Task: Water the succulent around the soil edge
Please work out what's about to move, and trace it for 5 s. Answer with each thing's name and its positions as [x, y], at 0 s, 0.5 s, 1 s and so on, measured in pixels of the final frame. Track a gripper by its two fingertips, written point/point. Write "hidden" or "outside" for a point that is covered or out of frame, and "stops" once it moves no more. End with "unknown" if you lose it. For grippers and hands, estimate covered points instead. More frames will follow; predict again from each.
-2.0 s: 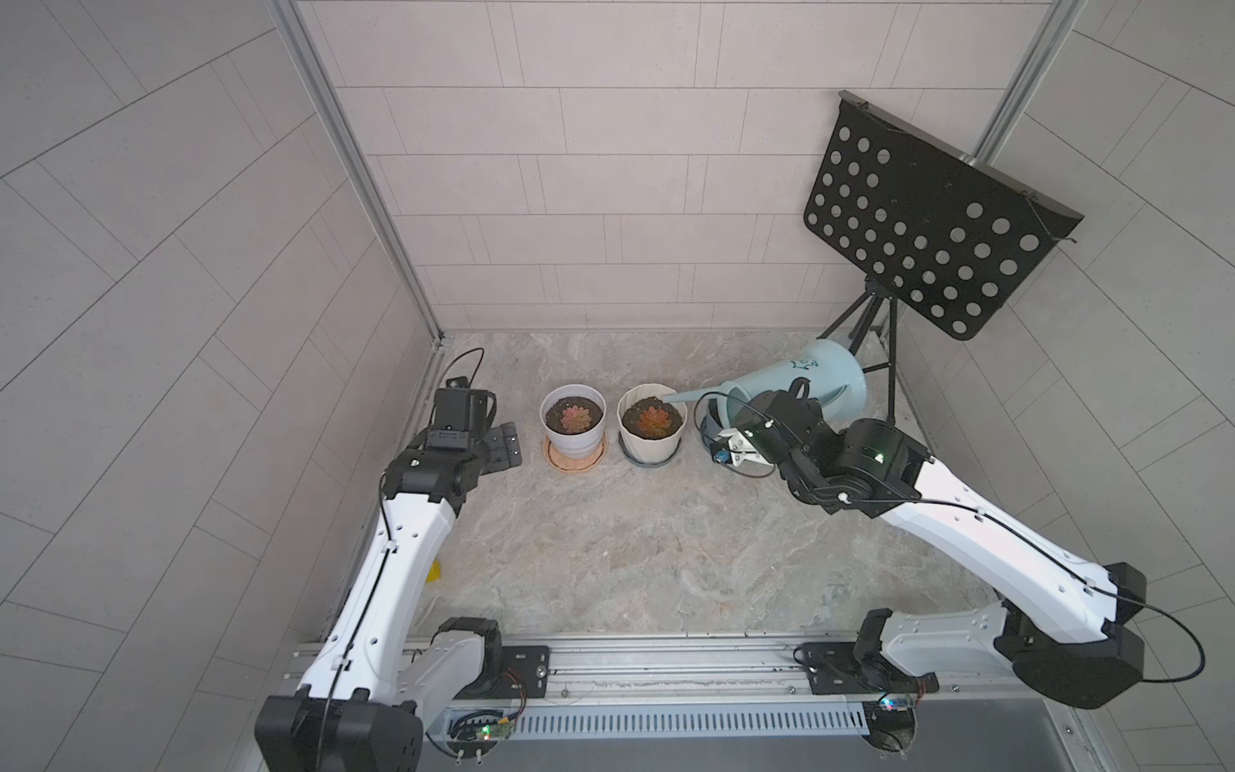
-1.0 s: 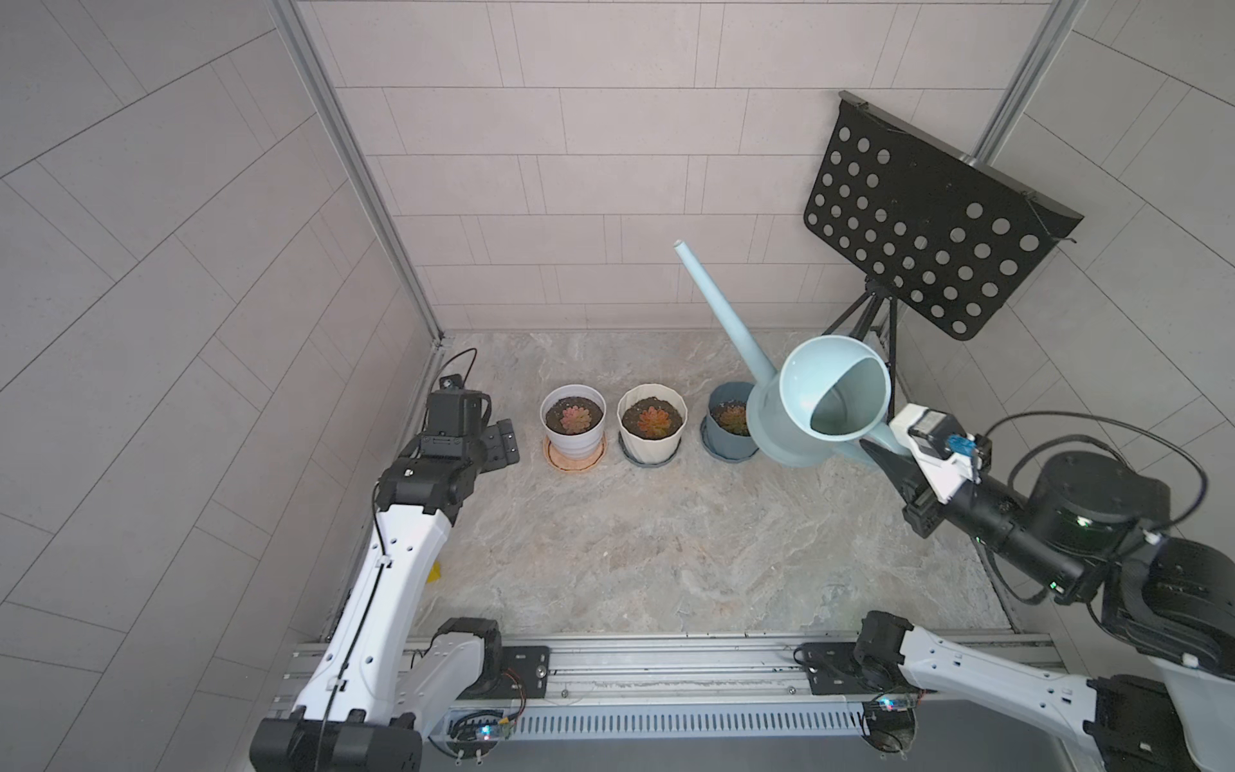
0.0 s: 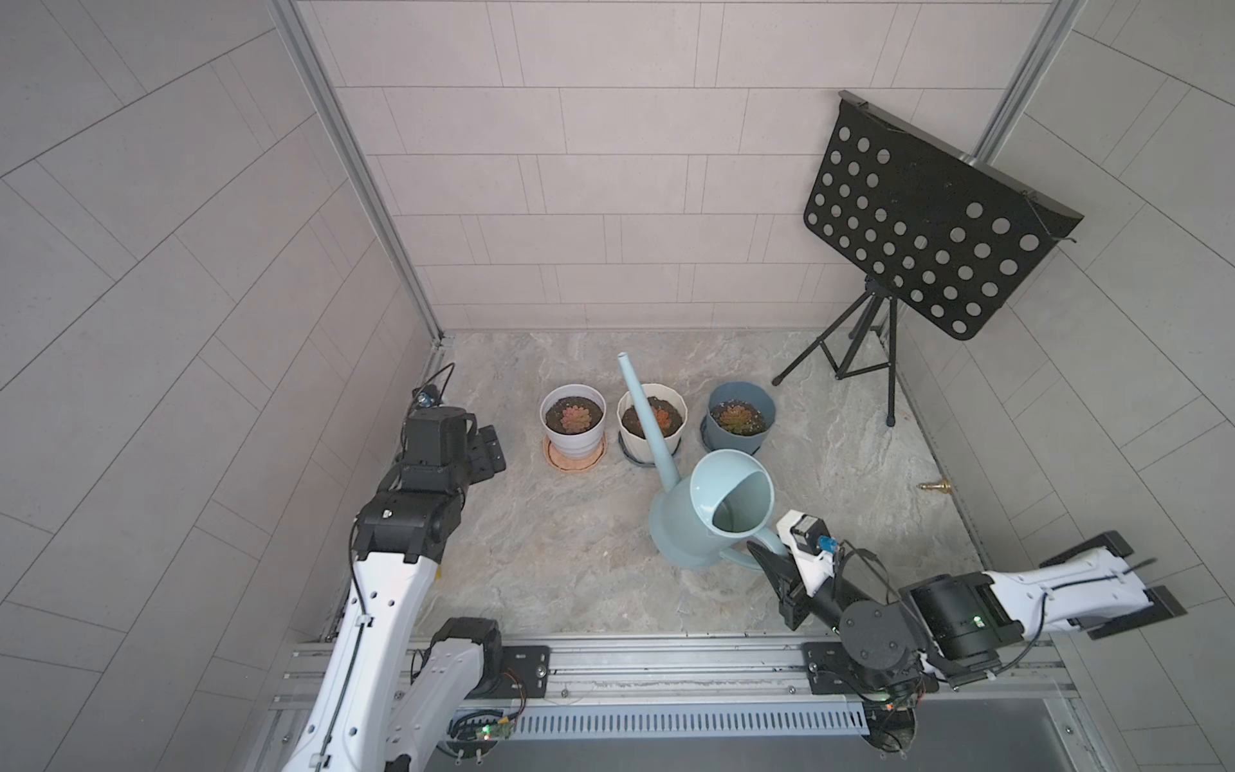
left gripper: [436, 430]/[488, 427] [438, 435]/[490, 431] [441, 436]/[493, 432] [444, 434]/[496, 430] [444, 434]/[496, 430] [445, 436]/[497, 432] [504, 502]/[582, 505] [600, 579]/[692, 581] [645, 574]/[730, 569] [669, 548]/[742, 549] [693, 538]/[716, 538]
right gripper: [749, 544]/[762, 537] [744, 543]/[759, 537] [736, 544]/[752, 541] [714, 544]/[731, 543] [689, 544]/[716, 544] [671, 540]/[742, 541] [752, 486]/[836, 484] [825, 462]/[899, 455] [849, 453]/[922, 447] [858, 452]/[928, 446] [860, 452]/[930, 446]

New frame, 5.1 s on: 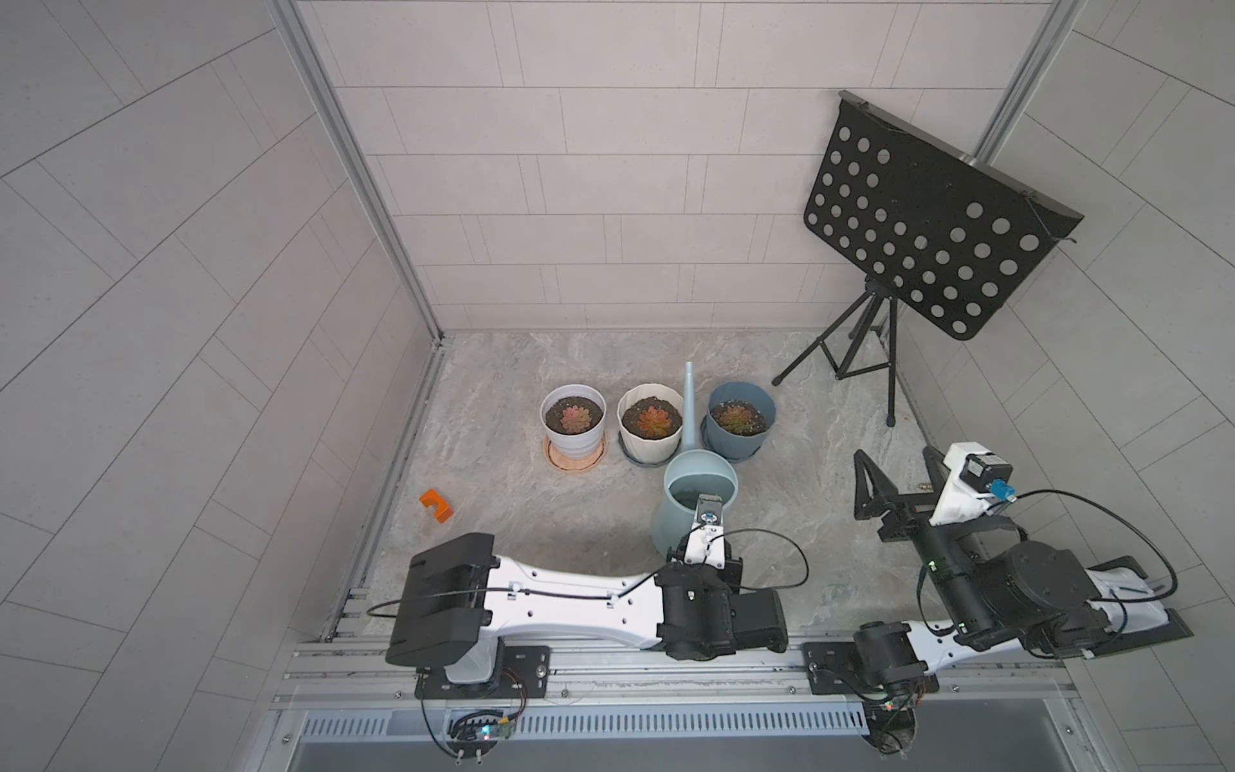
light blue watering can: [695, 496] [684, 480] [655, 416] [595, 358] [515, 380] [502, 403] [457, 447] [430, 467] [452, 441] [459, 435] [471, 436]
left gripper: [697, 537]/[712, 537] [666, 526]/[680, 529] [612, 459]/[627, 464] [555, 377]/[570, 385] [484, 409]/[498, 416] [473, 430]/[487, 438] [446, 468]/[457, 479] [433, 489]/[440, 500] [451, 464]/[455, 476] [465, 459]/[467, 471] [482, 459]/[482, 471]
right gripper: [861, 452]/[930, 446] [857, 447]/[931, 442] [846, 445]/[926, 437] [837, 436]/[919, 424] [824, 422]/[906, 401] [834, 419]/[908, 405] [833, 429]/[906, 416] [836, 431]/[909, 417] stops

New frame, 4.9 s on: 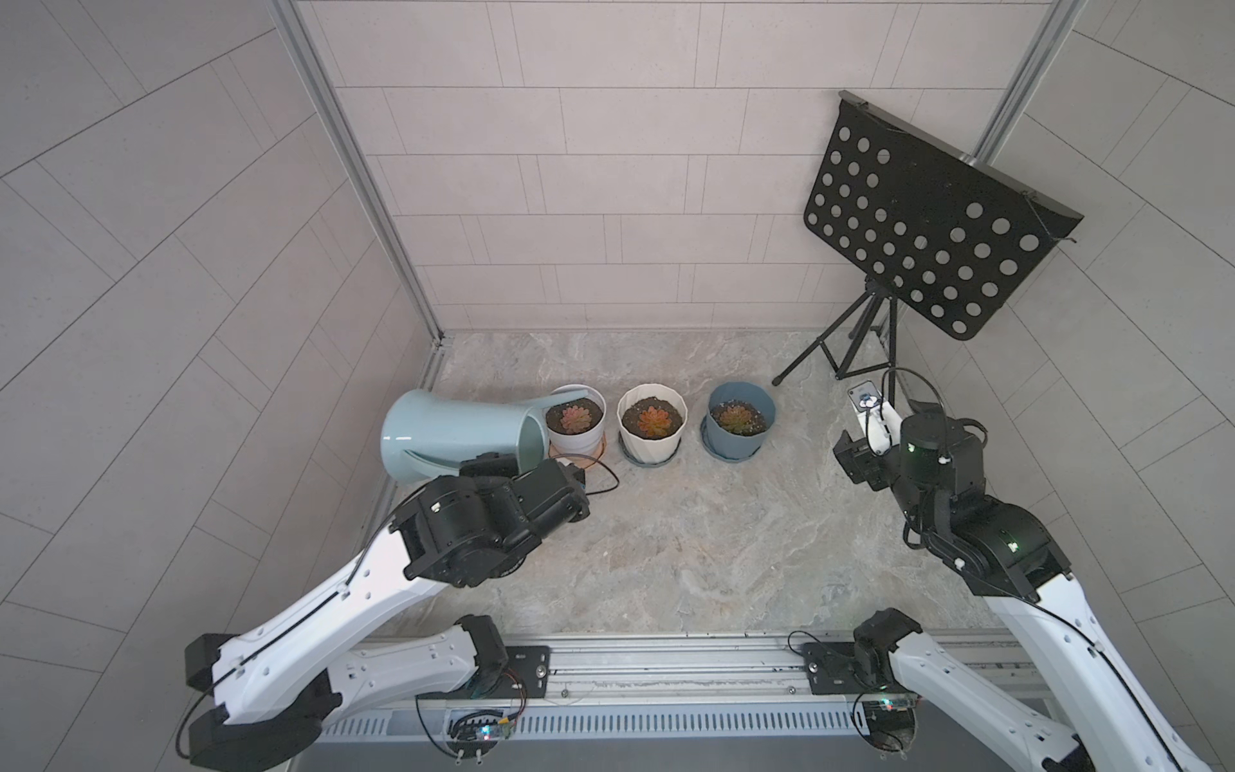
light blue watering can: [469, 436] [482, 436] [477, 436] [484, 436] [476, 438] [473, 437] [463, 443] [452, 448] [442, 453] [431, 459] [425, 463]
left gripper: [481, 459]/[481, 471] [494, 459]/[494, 471] [493, 457]/[493, 469] [499, 454]/[499, 465] [492, 453]/[492, 465] [488, 453]/[488, 464] [479, 458]/[479, 470] [467, 463]/[467, 475] [457, 469]/[457, 480] [445, 477]/[445, 488] [436, 485]/[436, 496]

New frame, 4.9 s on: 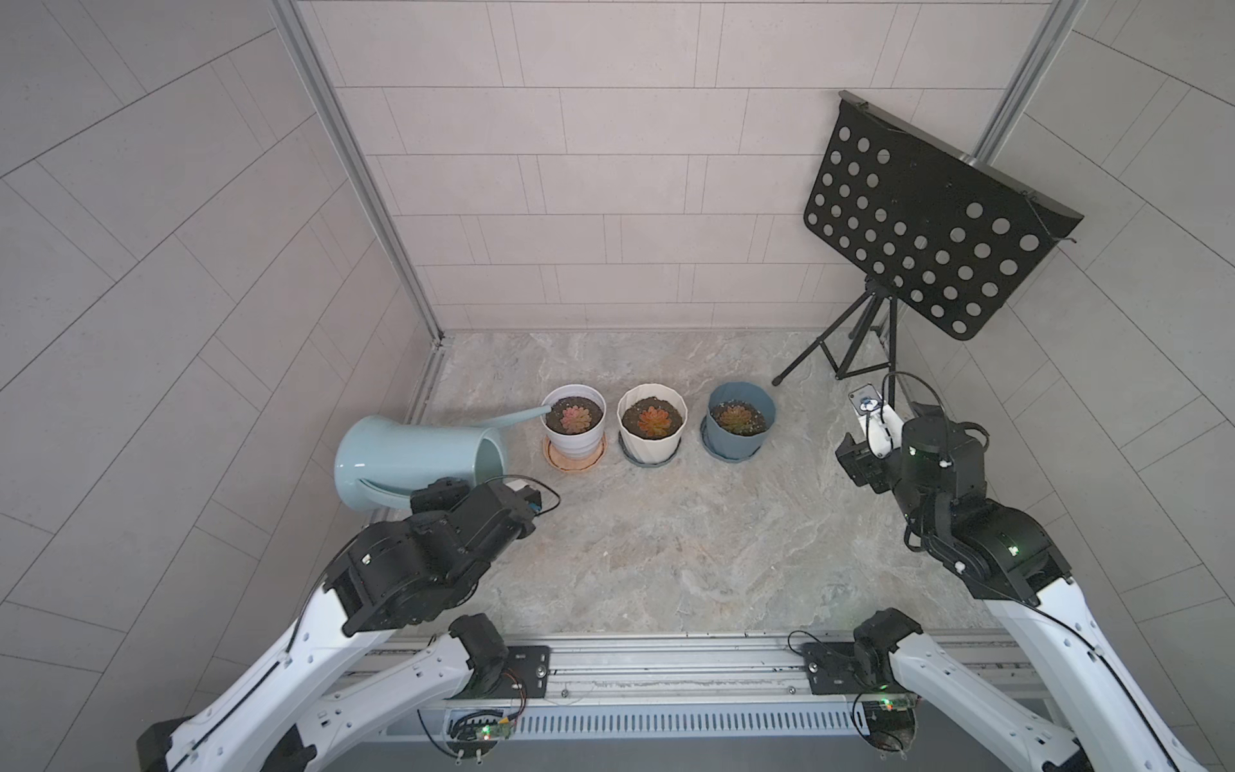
light blue watering can: [425, 463] [426, 463] [428, 462] [430, 461] [435, 464] [440, 468] [444, 467] [449, 456] [455, 448] [466, 442] [479, 438]
left gripper: [436, 484]/[436, 496] [436, 486]/[435, 498] [436, 488]/[435, 500] [436, 490]/[434, 502] [438, 493]/[436, 504] [439, 495]/[437, 506] [444, 494]/[442, 506] [457, 488]/[453, 500] [468, 482]/[464, 493] [480, 478]/[476, 489] [494, 475]/[491, 486]

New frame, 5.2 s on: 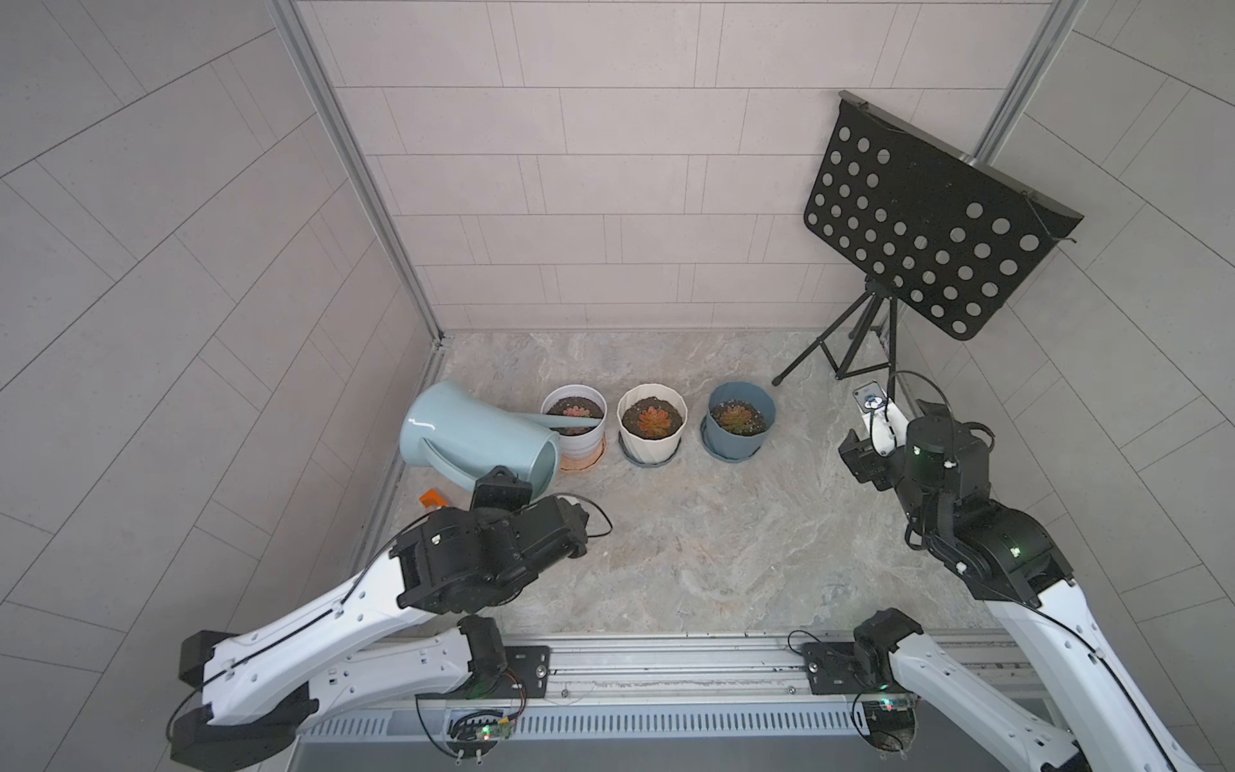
light blue watering can: [484, 436] [488, 428] [486, 425] [482, 425] [478, 424] [472, 423] [465, 422] [474, 417] [596, 439] [657, 485] [680, 484]
left gripper: [502, 473]/[498, 484] [506, 463]/[502, 475] [503, 457]/[499, 469] [500, 457]/[496, 468] [499, 454]/[495, 466] [494, 452]/[491, 463] [484, 451]/[483, 463] [459, 448]/[467, 460] [543, 469]/[557, 479] [617, 529]/[630, 537] [656, 550]/[669, 554]

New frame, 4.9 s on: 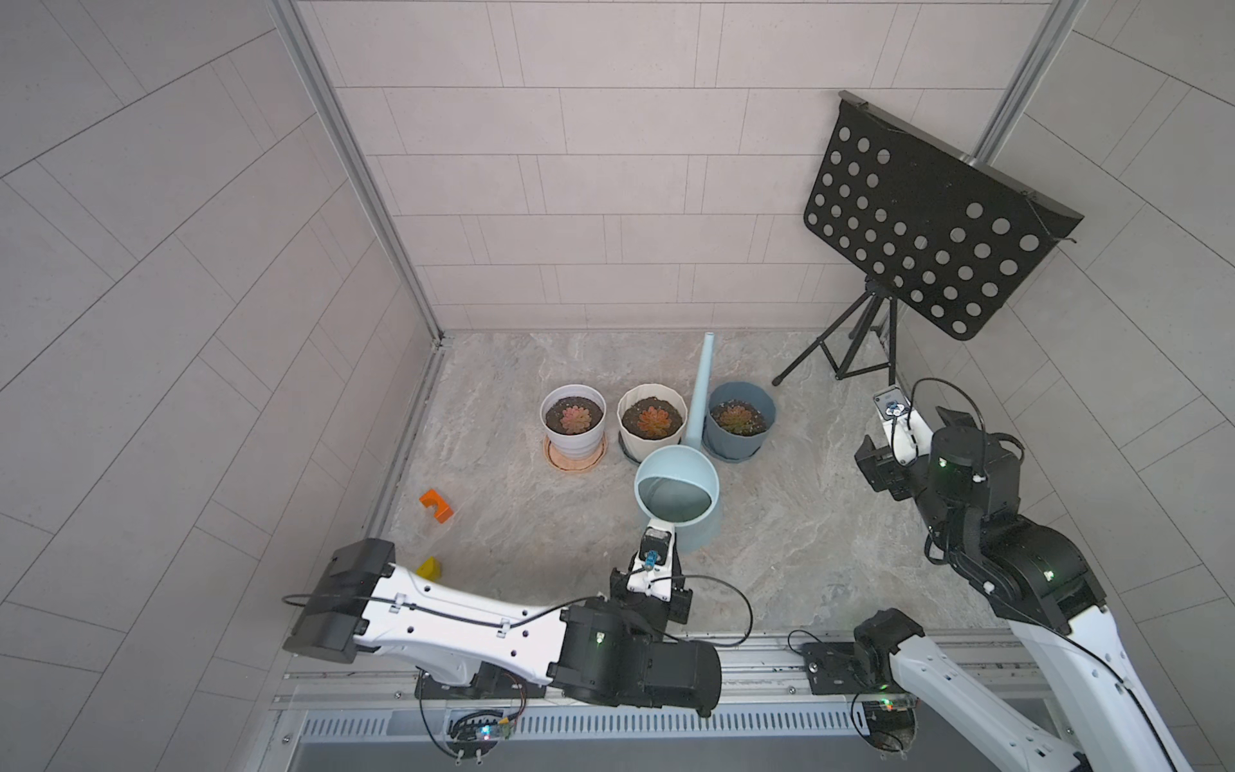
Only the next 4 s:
left gripper: [654, 552]/[668, 556] [662, 543]/[675, 546] [645, 531]/[699, 541] [578, 488]/[655, 503] [426, 437]/[512, 423] [439, 462]/[523, 448] [456, 467]/[529, 455] [472, 452]/[531, 444] [470, 446]/[532, 437]
right gripper: [866, 438]/[938, 425] [866, 438]/[938, 425] [861, 435]/[934, 422] [836, 424]/[912, 416] [823, 425]/[893, 426] [826, 432]/[892, 438] [819, 437]/[885, 445] [805, 437]/[874, 446] [805, 435]/[871, 446]

